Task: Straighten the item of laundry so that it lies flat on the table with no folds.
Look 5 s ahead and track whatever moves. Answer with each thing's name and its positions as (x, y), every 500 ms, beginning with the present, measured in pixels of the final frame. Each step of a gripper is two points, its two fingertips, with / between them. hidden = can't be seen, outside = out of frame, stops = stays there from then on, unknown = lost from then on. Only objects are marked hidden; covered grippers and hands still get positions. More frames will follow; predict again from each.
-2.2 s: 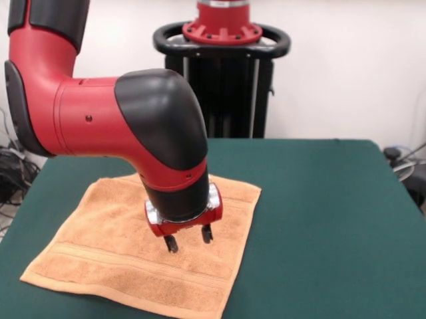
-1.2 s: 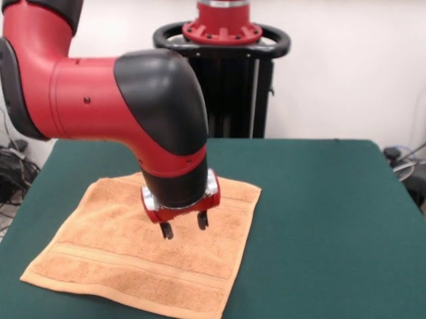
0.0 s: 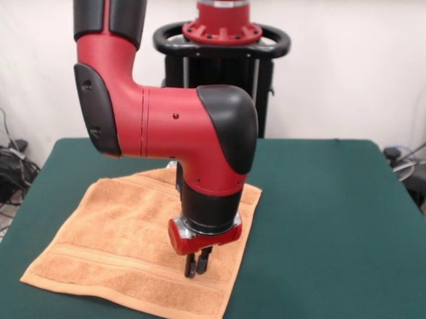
gripper: (200, 272)/(200, 272) (200, 272)/(200, 272) (201, 272)/(178, 278) (201, 272)/(178, 278) (200, 273)/(177, 278) (198, 274)/(180, 278) (185, 278)/(182, 279) (184, 279)/(184, 279) (184, 279)/(184, 279) (185, 279)/(185, 279) (190, 280)/(190, 280)

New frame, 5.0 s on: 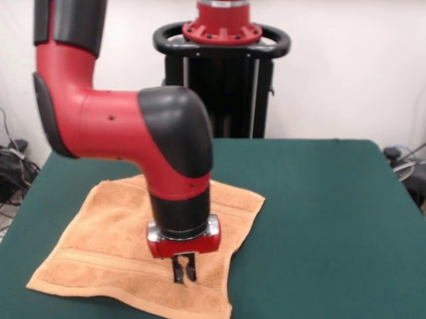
orange towel: (155, 244) (165, 248) (170, 250) (170, 250) (176, 251) (216, 253) (242, 255) stops
gripper: (190, 280)/(190, 280) (211, 283)/(211, 283) (220, 284)/(220, 284) (222, 285)/(222, 285) (226, 286)/(226, 286) (271, 281)/(271, 281) (313, 275)/(313, 275) (313, 275)/(313, 275) (317, 276)/(307, 276) (322, 277)/(298, 277) (318, 266)/(295, 266)

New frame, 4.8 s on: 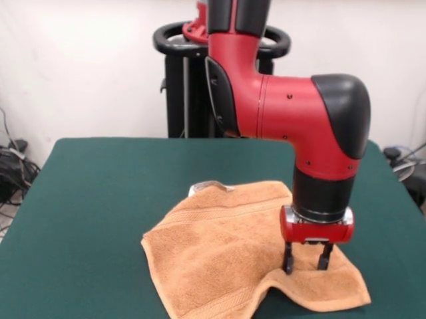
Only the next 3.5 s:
gripper: (320, 273)/(297, 273) (313, 254)/(290, 253) (298, 244)/(274, 243) (286, 231)/(262, 230) (274, 227)/(251, 225) (235, 224)/(214, 222) (206, 212)/(186, 209) (204, 215)/(184, 211)

